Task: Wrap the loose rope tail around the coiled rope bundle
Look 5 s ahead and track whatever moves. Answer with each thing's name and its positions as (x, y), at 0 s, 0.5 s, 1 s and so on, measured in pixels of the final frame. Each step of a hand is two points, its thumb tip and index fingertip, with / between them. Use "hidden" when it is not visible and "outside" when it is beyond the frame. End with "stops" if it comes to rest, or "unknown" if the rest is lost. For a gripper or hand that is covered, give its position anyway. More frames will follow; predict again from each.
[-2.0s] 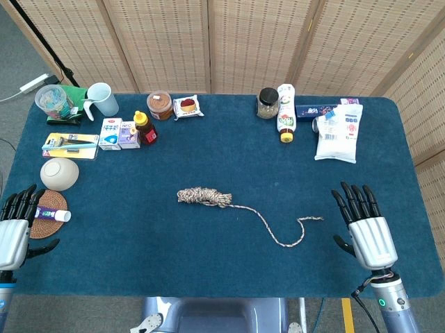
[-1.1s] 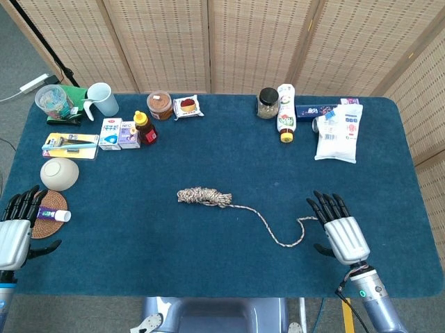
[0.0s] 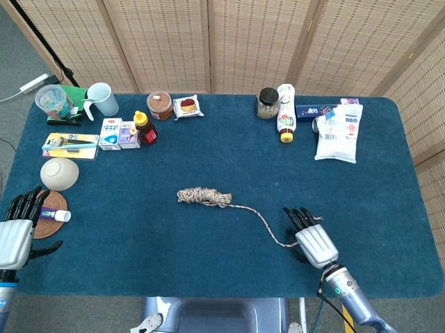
left robot hand: (63, 241)/(49, 191) (63, 241)/(49, 191) (63, 242)/(49, 191) (63, 242)/(49, 191) (62, 242)/(49, 191) (67, 239)/(56, 189) (80, 232)/(73, 182) (117, 217)/(125, 171) (159, 206)/(177, 165) (180, 205)/(200, 166) (190, 204)/(210, 169)
right robot hand: (291, 248)/(287, 234) (289, 246)/(286, 237) (287, 244)/(284, 238) (287, 243)/(284, 239) (287, 243)/(285, 239) (288, 243)/(285, 238) (289, 241)/(286, 236) (290, 239)/(287, 234) stops

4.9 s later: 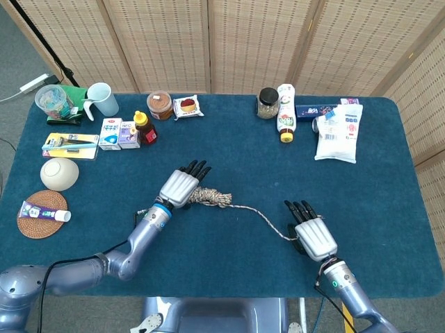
coiled beige rope with tail: (216, 199) (216, 199) (214, 198) (220, 192) (232, 191) (240, 193) (237, 199) (235, 200) (233, 201) (231, 204) (229, 207)
left robot hand: (190, 204)/(211, 168) (195, 201)/(209, 179) (195, 198)/(207, 182) (204, 192)/(213, 176) (220, 190)/(229, 174) (234, 194)/(243, 179) (232, 199)/(241, 183) (230, 201)/(239, 187) (226, 206)/(236, 190) (221, 209)/(232, 192) (215, 211)/(230, 195)
right robot hand: (292, 237)/(289, 231) (293, 237)/(290, 231) (291, 238)/(288, 232) (282, 241)/(280, 235) (265, 239)/(263, 233) (243, 228)/(241, 220) (236, 202)/(233, 193) (225, 189)/(223, 179) (227, 168)/(225, 159) (240, 150)/(239, 141) (252, 149)/(252, 141)

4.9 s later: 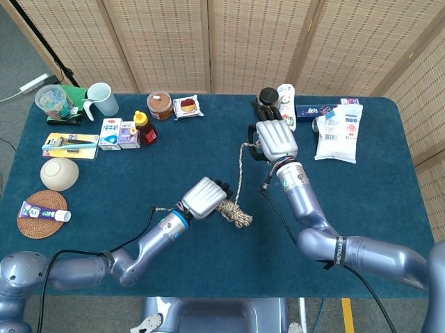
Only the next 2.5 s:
coiled beige rope with tail: (229, 207) (227, 207) (230, 188) (234, 173) (237, 168) (238, 167)
left robot hand: (216, 210)/(231, 194) (212, 212)/(228, 196) (217, 194)/(230, 177) (221, 180)/(231, 161) (223, 175)/(232, 154) (223, 174)/(232, 153)
right robot hand: (251, 146)/(250, 138) (256, 155)/(255, 148) (252, 174)/(250, 166) (250, 191)/(248, 184) (252, 204)/(250, 197) (254, 208)/(252, 201)

